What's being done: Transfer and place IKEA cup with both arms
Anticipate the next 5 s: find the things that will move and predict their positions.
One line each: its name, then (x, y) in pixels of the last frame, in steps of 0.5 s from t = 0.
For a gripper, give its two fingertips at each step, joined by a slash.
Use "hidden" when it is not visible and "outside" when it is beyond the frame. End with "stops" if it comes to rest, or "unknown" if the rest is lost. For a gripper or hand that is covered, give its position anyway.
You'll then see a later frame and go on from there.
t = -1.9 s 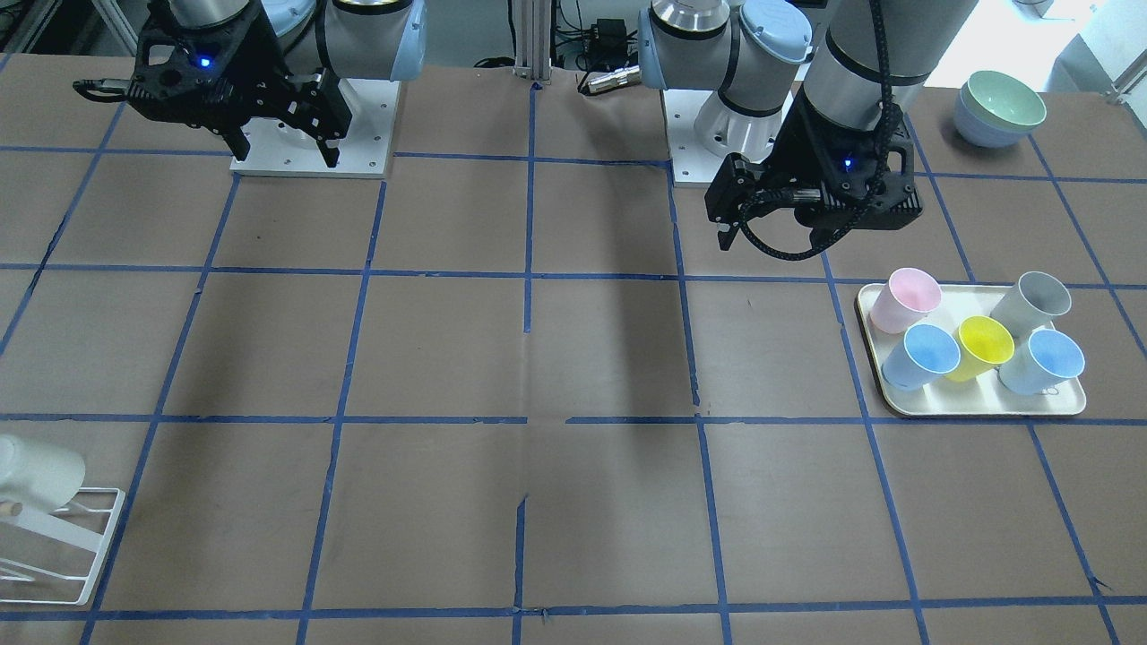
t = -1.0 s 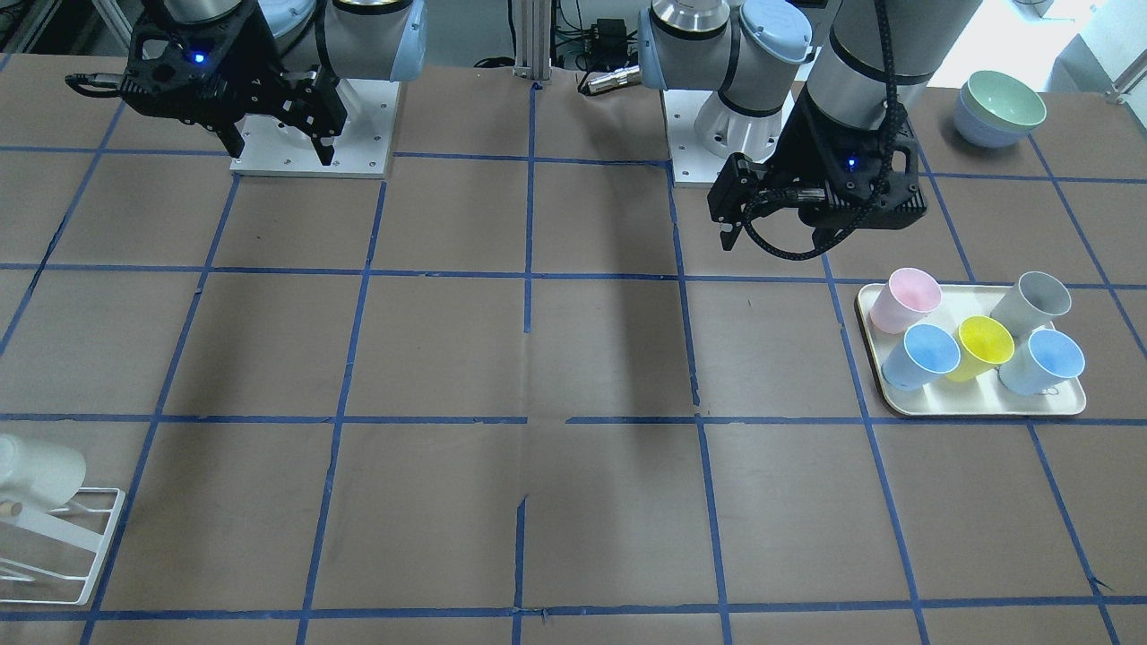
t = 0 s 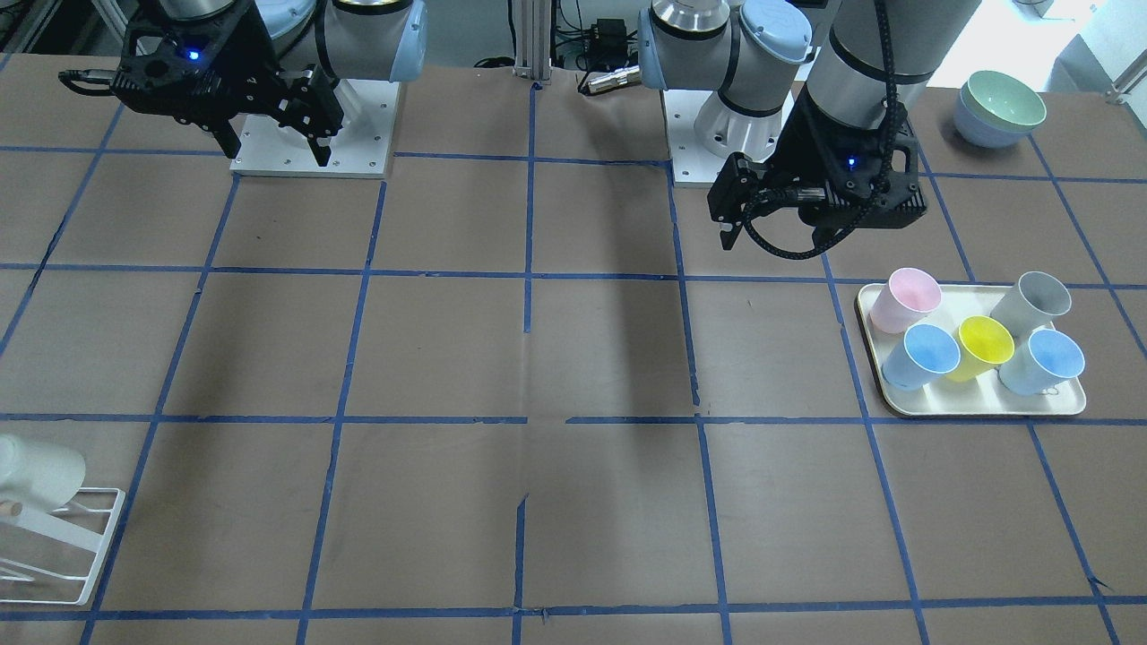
robot's right gripper: (320, 162)/(239, 154) (269, 173)/(189, 162) (185, 211)/(99, 206) (110, 301)/(19, 299) (49, 370)/outside (49, 411)/outside (53, 434)/outside (52, 446)/outside (58, 451)/outside stops

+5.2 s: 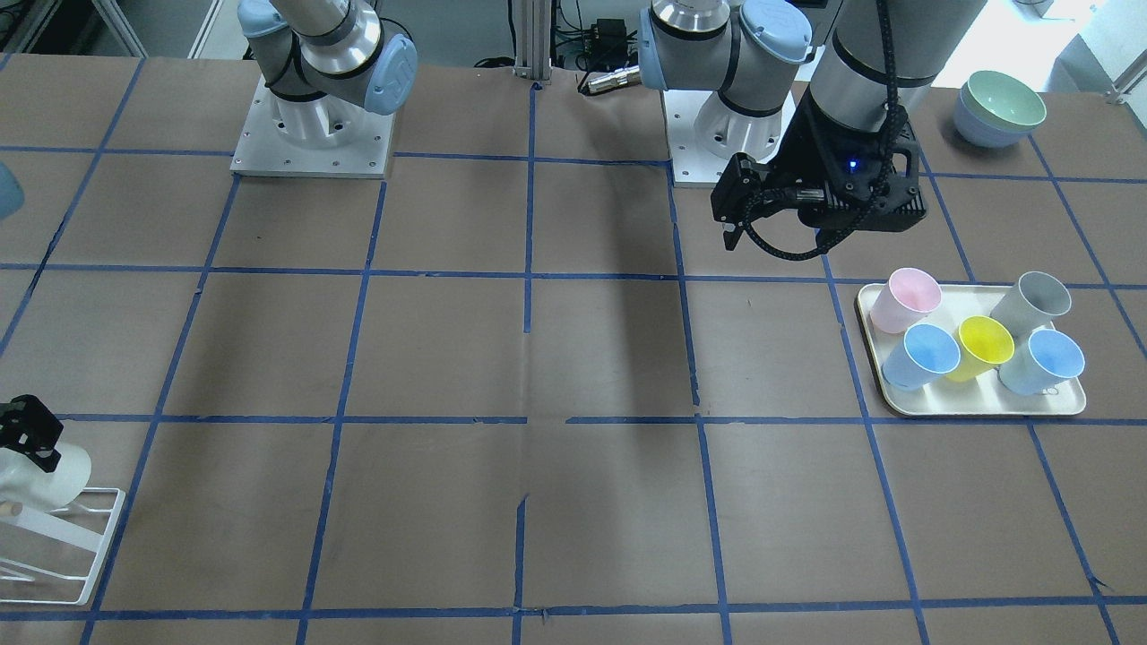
white plastic cup: (41, 471) (32, 469) (22, 467) (6, 454) (1, 415) (125, 359) (266, 303) (402, 254) (538, 206) (564, 200) (570, 195)
robot's left gripper: (816, 248)/(733, 244) (816, 247)/(733, 244) (816, 247)/(732, 244) (817, 248)/(734, 244) (829, 258)/(750, 242) (834, 261)/(772, 228) (841, 277)/(800, 234) (788, 293)/(768, 247) (716, 277)/(704, 218) (687, 236)/(685, 159) (647, 193)/(653, 98)
robot's right gripper: (54, 459)/outside (46, 459)/outside (22, 453)/outside outside outside (58, 330)/outside (311, 278)/(256, 296) (518, 211)/(469, 236) (566, 175)/(535, 210) (533, 190)/(528, 225) (542, 184)/(540, 219)

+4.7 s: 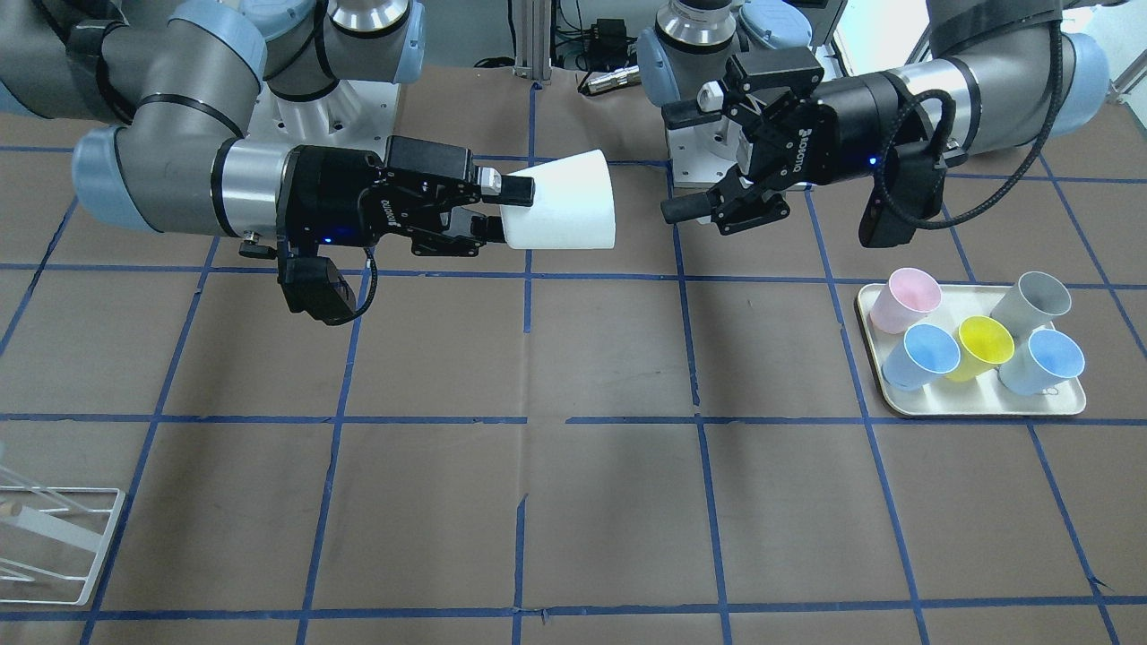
white plastic cup: (561, 202) (575, 190) (589, 178) (592, 179) (592, 184) (593, 189) (679, 221) (790, 261) (883, 275) (938, 274) (966, 277)
robot's left gripper: (667, 213)/(667, 127) (641, 194)/(647, 99) (622, 186)/(624, 99) (610, 177)/(608, 119) (601, 167)/(600, 156) (600, 162)/(600, 159) (620, 179)/(619, 177) (756, 253)/(754, 251) (890, 256)/(888, 254) (984, 238)/(982, 236) (1006, 254)/(1004, 253)
robot's right gripper: (533, 193)/(531, 228) (550, 178)/(547, 213) (561, 167)/(558, 203) (563, 169)/(559, 204) (563, 169)/(559, 204) (550, 167)/(547, 214) (484, 197)/(491, 238) (428, 256)/(419, 281) (379, 262)/(336, 261) (324, 212)/(260, 194) (333, 211)/(253, 194)

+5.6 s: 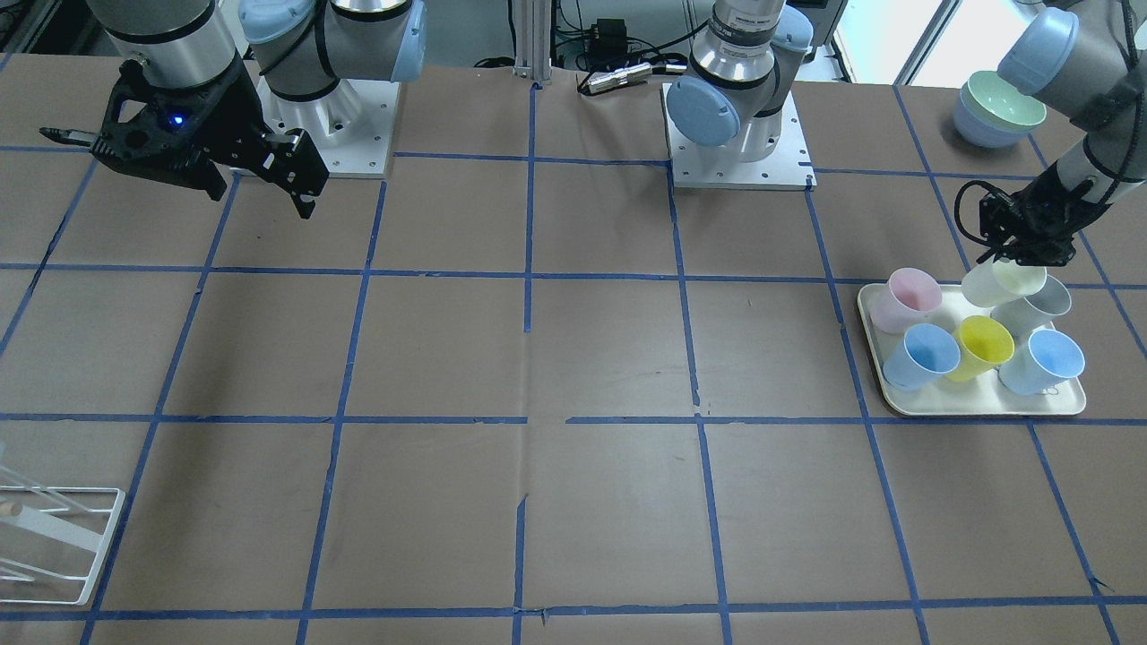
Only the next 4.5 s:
white plastic cup: (1002, 281) (994, 289) (986, 296) (977, 297) (968, 294) stops
robot's left gripper: (984, 264)/(982, 262) (972, 273)/(971, 271) (965, 281)/(963, 279) (963, 286)/(957, 281) (987, 292)/(951, 266) (1017, 283)/(966, 256) (1024, 258)/(965, 232) (978, 225)/(902, 204) (862, 210)/(783, 204) (786, 218)/(706, 217)

